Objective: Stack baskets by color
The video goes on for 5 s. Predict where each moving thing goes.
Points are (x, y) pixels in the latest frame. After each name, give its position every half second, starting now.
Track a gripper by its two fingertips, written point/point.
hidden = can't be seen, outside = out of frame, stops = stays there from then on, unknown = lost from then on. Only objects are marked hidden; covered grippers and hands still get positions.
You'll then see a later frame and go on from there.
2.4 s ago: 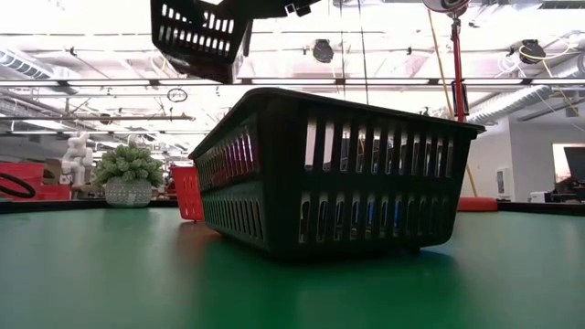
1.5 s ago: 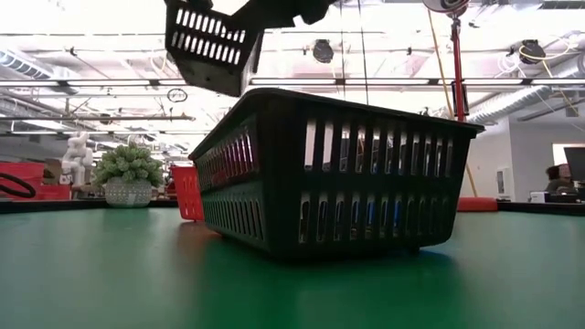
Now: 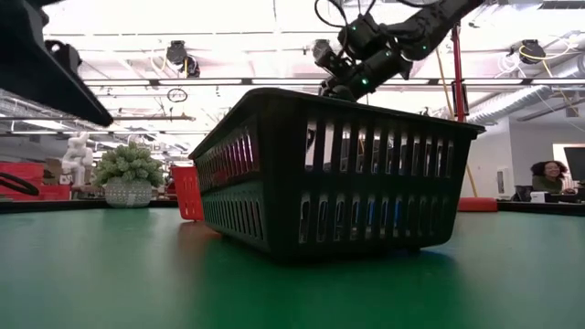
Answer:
robot's left gripper: (111, 124)/(97, 117) (145, 121)/(136, 117) (178, 117)/(172, 113) (179, 116)/(172, 114) (181, 113)/(174, 109) (181, 113)/(174, 109) (181, 113)/(174, 109) (187, 113)/(181, 109) (186, 112)/(180, 108) stops
robot's right gripper: (298, 122)/(298, 121) (310, 143)/(310, 143) (313, 152)/(313, 151) (314, 159)/(314, 158) (315, 160)/(315, 158) (313, 160)/(315, 157) (313, 160)/(313, 160) (310, 155)/(311, 155) (305, 175)/(305, 175) (324, 163)/(324, 163) (331, 164)/(331, 164)

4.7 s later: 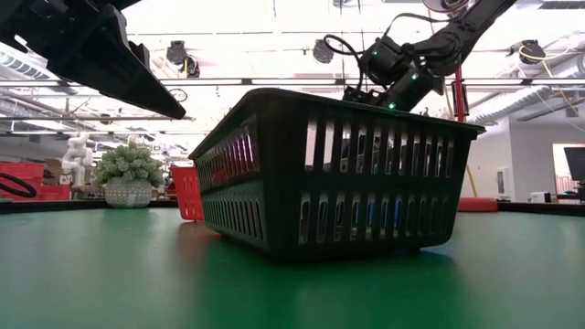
robot's left gripper: (183, 114)/(176, 108) (184, 113)/(177, 108) (191, 116)/(186, 112) (195, 110)/(190, 105) (190, 107)/(183, 100) (187, 110)/(179, 104) (217, 67)/(211, 59) (289, 34)/(287, 33) (304, 120)/(302, 126) (324, 152)/(319, 160) (340, 178)/(332, 188)
robot's right gripper: (339, 161)/(339, 161) (328, 164)/(328, 164) (335, 170)/(335, 170) (326, 189)/(326, 189) (308, 180)/(309, 180) (307, 162)/(307, 162) (320, 70)/(320, 70) (351, 61)/(351, 61) (366, 63)/(366, 63) (378, 66)/(378, 66) (394, 78)/(394, 78)

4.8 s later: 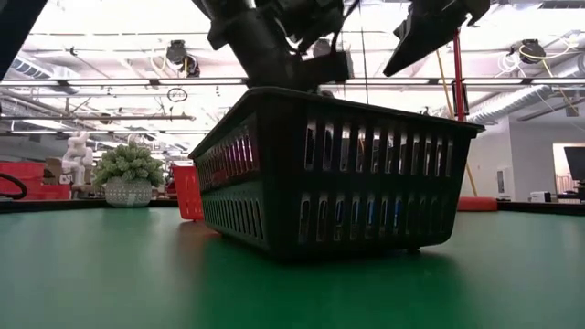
blue plastic basket: (346, 194) (341, 193) (334, 184) (310, 141) (272, 96) (253, 67) (244, 77) (245, 107) (243, 138) (239, 159) (236, 174)
robot's left gripper: (337, 166)/(330, 176) (339, 179)/(332, 189) (338, 183)/(337, 183) (328, 122)/(328, 122) (280, 84)/(280, 85) (266, 52)/(266, 52) (260, 66)/(260, 67) (258, 97)/(258, 97) (260, 125)/(260, 125) (261, 148)/(261, 148) (259, 156)/(259, 157)
robot's right gripper: (385, 73)/(385, 73) (405, 68)/(405, 68) (393, 42)/(393, 42) (374, 4)/(374, 4) outside outside stops

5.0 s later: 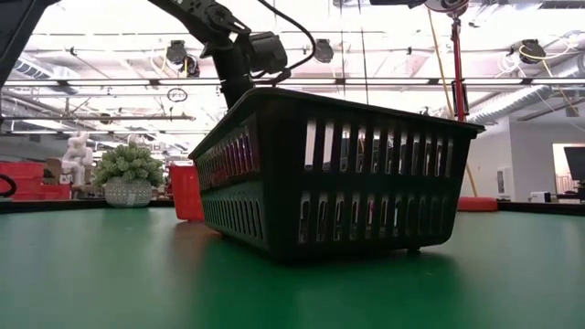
robot's left gripper: (259, 156)/(259, 157) (258, 157)/(258, 157) (257, 159)/(257, 160) (253, 180)/(252, 181) (252, 179)/(250, 185) (253, 167)/(250, 176) (250, 163)/(248, 170) (241, 125)/(239, 127) (202, 92)/(199, 93) (145, 100)/(141, 99) (141, 104)/(137, 103)
robot's right gripper: outside outside outside outside outside outside outside outside outside outside (420, 90)/(372, 115)

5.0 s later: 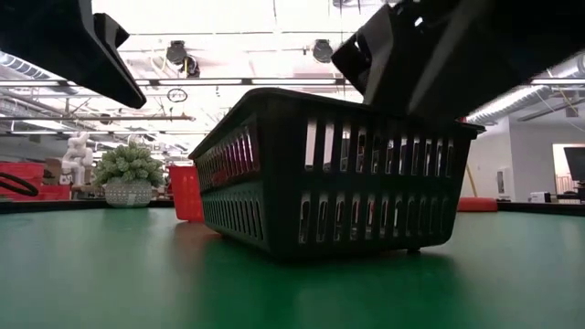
black plastic basket: (331, 175) (347, 139) (353, 110) (344, 93) (327, 89) (308, 88) (303, 89) (306, 102) (308, 126) (310, 152) (311, 163)
robot's left gripper: (141, 104)/(137, 103) (131, 96)/(127, 94) (125, 83)/(119, 80) (124, 69)/(118, 65) (120, 65)/(114, 60) (121, 65)/(115, 60) (120, 65)/(114, 60) (120, 65)/(114, 60) (122, 65)/(115, 61) (139, 70)/(134, 67) (140, 70)/(135, 67)
robot's right gripper: (420, 90)/(372, 115) (377, 101)/(371, 104) outside outside (334, 25)/(334, 25) (306, 44)/(306, 44) (302, 50)/(302, 50) (305, 70)/(305, 70) (314, 101)/(314, 101) (312, 126)/(312, 126) (313, 138)/(313, 138)

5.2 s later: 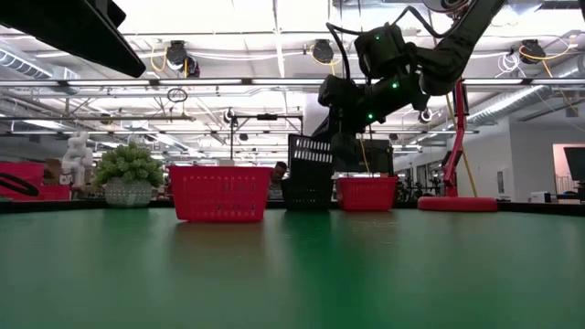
black plastic basket: (311, 164) (313, 191) (313, 191) (313, 191) (313, 191) (313, 191) (313, 191) (313, 191) (310, 190) (307, 189) (303, 187)
robot's left gripper: (140, 70)/(135, 67) (140, 70)/(135, 67) (138, 70)/(133, 67) (142, 72)/(137, 69) (228, 103)/(227, 104) (247, 125)/(246, 127) (276, 120)/(277, 122) (294, 125)/(296, 129) (301, 169)/(302, 178) (289, 179)/(289, 185) (283, 182)/(283, 186)
robot's right gripper: (313, 137)/(313, 137) (312, 146)/(315, 137) (316, 154)/(322, 147) (326, 133)/(327, 133) (331, 159)/(331, 159) (331, 178)/(336, 178) (351, 152)/(355, 151) (371, 128)/(376, 128) (372, 129)/(376, 128) (371, 123)/(375, 124) (371, 123)/(376, 124)

